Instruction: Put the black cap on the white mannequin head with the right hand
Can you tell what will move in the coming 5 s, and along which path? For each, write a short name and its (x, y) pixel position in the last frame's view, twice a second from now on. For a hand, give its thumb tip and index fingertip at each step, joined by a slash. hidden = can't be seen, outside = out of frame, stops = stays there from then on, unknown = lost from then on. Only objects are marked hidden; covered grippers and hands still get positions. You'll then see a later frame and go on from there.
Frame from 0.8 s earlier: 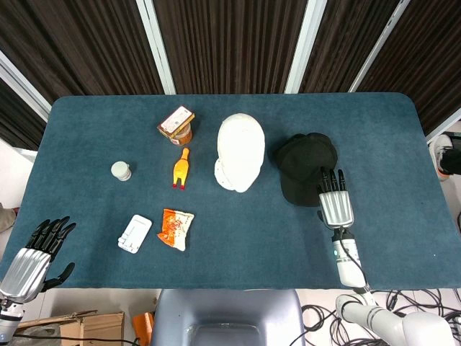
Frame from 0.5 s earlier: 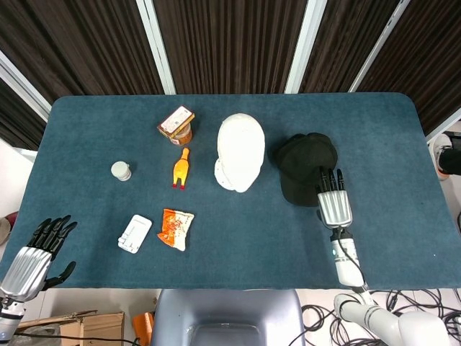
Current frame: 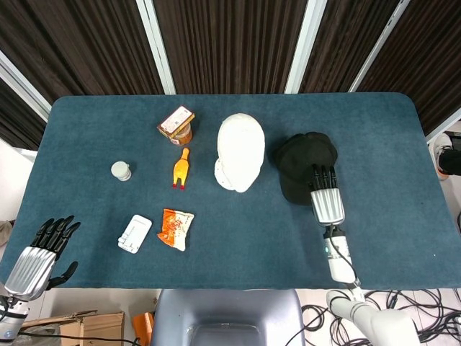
black cap: (305, 167) (305, 159) (305, 148) (309, 141) (315, 134) (308, 113) (284, 93) (245, 121) (243, 140) (243, 152) (245, 156)
right robot hand: (312, 187)/(315, 166) (307, 180)/(310, 160) (314, 166)/(318, 150) (317, 161)/(320, 150) (330, 156)/(335, 145) (324, 142)/(327, 131) (295, 133)/(291, 127) (255, 160)/(243, 159) (253, 177)/(243, 176) (255, 187)/(243, 182) (254, 194)/(238, 180)

